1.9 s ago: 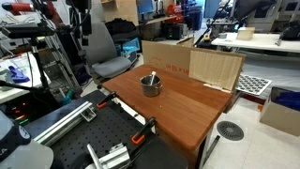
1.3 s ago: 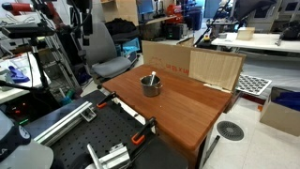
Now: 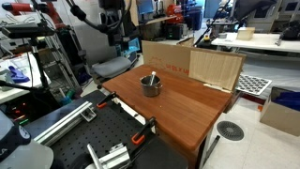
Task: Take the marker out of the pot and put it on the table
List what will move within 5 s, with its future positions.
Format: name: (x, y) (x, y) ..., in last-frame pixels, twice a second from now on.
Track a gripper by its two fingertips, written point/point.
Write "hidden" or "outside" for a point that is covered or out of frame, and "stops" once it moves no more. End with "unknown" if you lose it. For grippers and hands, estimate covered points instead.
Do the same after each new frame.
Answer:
black and white marker: (152, 82) (152, 82) (152, 82) (152, 82) (152, 82) (152, 82) (151, 81) (149, 81) (150, 78) (151, 69) (155, 65)
gripper: (125, 50)/(113, 46) (138, 52)/(125, 49) (143, 62)/(130, 57) (149, 67)/(136, 62) (153, 73)/(141, 68) (156, 78)/(145, 73) (154, 79)/(147, 76) (154, 78)/(151, 77) (154, 78)/(152, 76) (156, 60)/(153, 58) (162, 49)/(159, 46)

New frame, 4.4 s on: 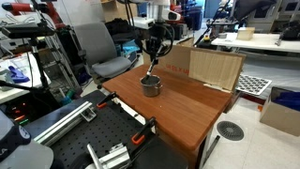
black and white marker: (150, 69) (155, 66) (159, 62) (167, 66) (173, 77) (179, 83) (186, 88) (189, 93) (192, 96) (194, 99) (194, 99)
gripper: (156, 64)/(153, 63) (159, 49)/(156, 47) (168, 55)/(164, 52) (176, 64)/(173, 60) (181, 76)/(178, 73) (185, 83)/(183, 79) (193, 88)/(191, 85) (196, 93)/(194, 89) (199, 95)/(196, 89) (204, 95)/(197, 82) (206, 91)/(198, 77)

